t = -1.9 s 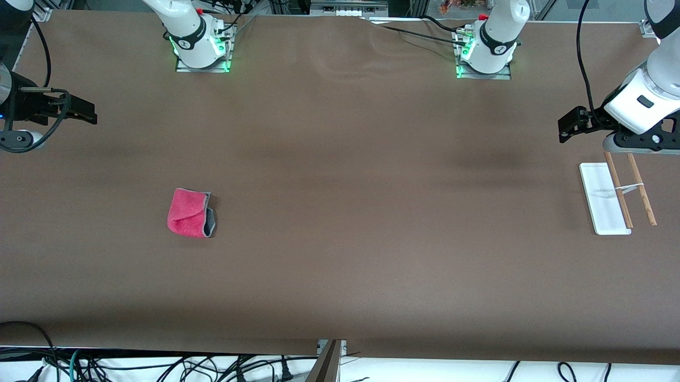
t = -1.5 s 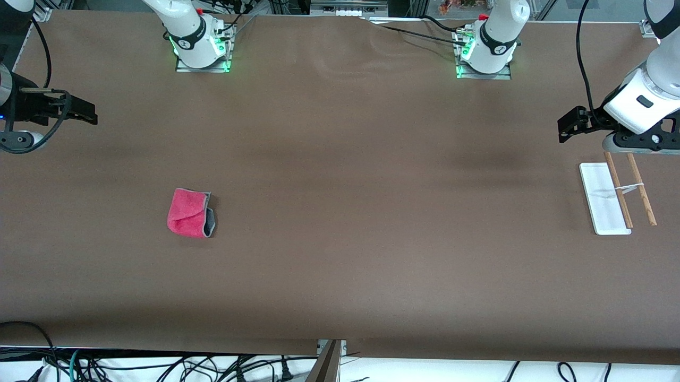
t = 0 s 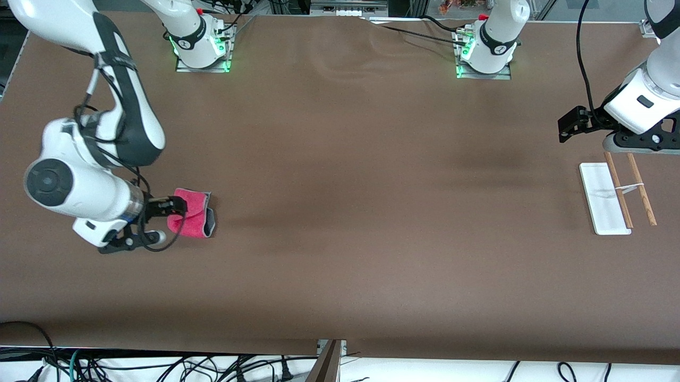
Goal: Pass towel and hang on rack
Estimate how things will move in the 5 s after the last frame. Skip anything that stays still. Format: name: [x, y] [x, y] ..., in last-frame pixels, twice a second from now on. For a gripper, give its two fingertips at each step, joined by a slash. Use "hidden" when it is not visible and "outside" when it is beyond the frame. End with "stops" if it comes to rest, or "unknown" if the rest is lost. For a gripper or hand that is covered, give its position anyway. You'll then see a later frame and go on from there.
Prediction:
pink and grey towel: [191, 213] [191, 213] [191, 213] [191, 213] [191, 213] [191, 214] [191, 214] [193, 217] [209, 232] [277, 199] [312, 189]
robot's left gripper: [562, 138]/[605, 140] [562, 138]/[605, 140] [562, 138]/[605, 140] [562, 138]/[605, 140] [562, 138]/[605, 140] [562, 138]/[605, 140] [561, 138]/[605, 140] [561, 138]/[604, 140] [561, 138]/[605, 140] [556, 138]/[598, 140] [511, 137]/[544, 144]
robot's right gripper: [145, 218]/[180, 212] [175, 241]/[205, 234] [185, 245]/[213, 234] [184, 245]/[210, 231] [183, 245]/[209, 230] [185, 244]/[200, 233] [191, 240]/[196, 237] [190, 239]/[191, 238] [198, 221]/[198, 221] [268, 190]/[269, 189] [318, 171]/[319, 171]

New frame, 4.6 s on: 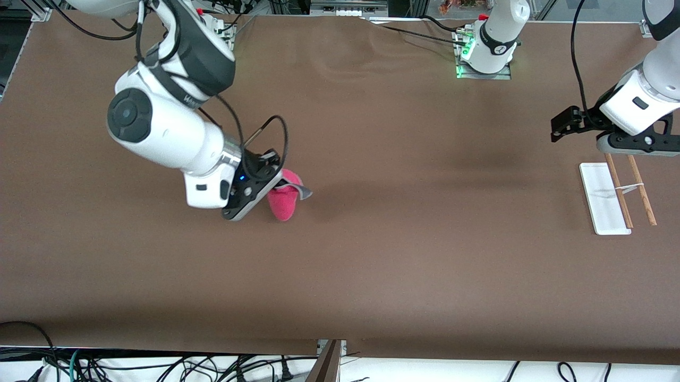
pink and grey towel: [285, 195] [315, 188] [345, 180] [375, 173] [373, 174] [373, 175] [379, 176] [418, 177] [458, 179] [514, 180] [596, 180]
robot's left gripper: [553, 138]/[594, 140] [504, 136]/[536, 145] [465, 133]/[485, 153] [438, 125]/[443, 159] [408, 137]/[410, 172] [393, 143]/[394, 162] [393, 152]/[393, 153] [394, 152]/[394, 153] [427, 156]/[427, 157] [532, 160]/[532, 161] [633, 165]/[633, 166]
robot's right gripper: [275, 187]/[275, 187] [323, 170]/[323, 169] [357, 156]/[357, 155] [379, 152]/[380, 152] [380, 152]/[381, 151] [380, 152]/[380, 151] [380, 152]/[380, 152] [374, 161]/[381, 150] [342, 182]/[365, 151] [268, 209]/[296, 183] [172, 216]/[208, 196]

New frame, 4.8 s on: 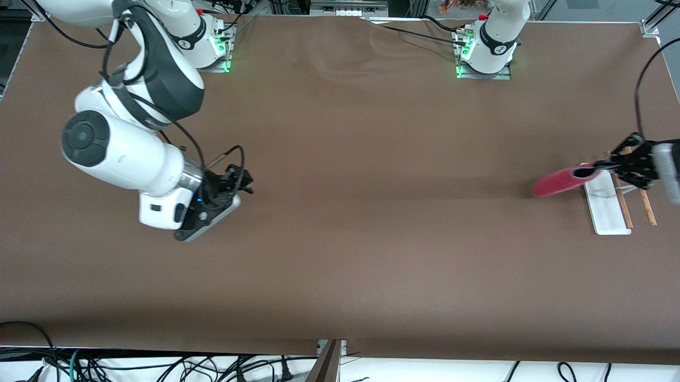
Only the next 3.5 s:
pink and grey towel: [564, 180] [628, 179] [633, 178] [628, 181] [622, 183] stops
robot's left gripper: [593, 165]/[593, 166] [658, 165]/[659, 166] outside [675, 181]/[676, 182] [667, 178]/[678, 188] outside outside [614, 156]/[649, 173]
robot's right gripper: [219, 215]/[250, 192] [102, 212]/[146, 197] [43, 179]/[91, 171] [19, 147]/[67, 144] [23, 134]/[70, 133] [25, 134]/[71, 132] stops

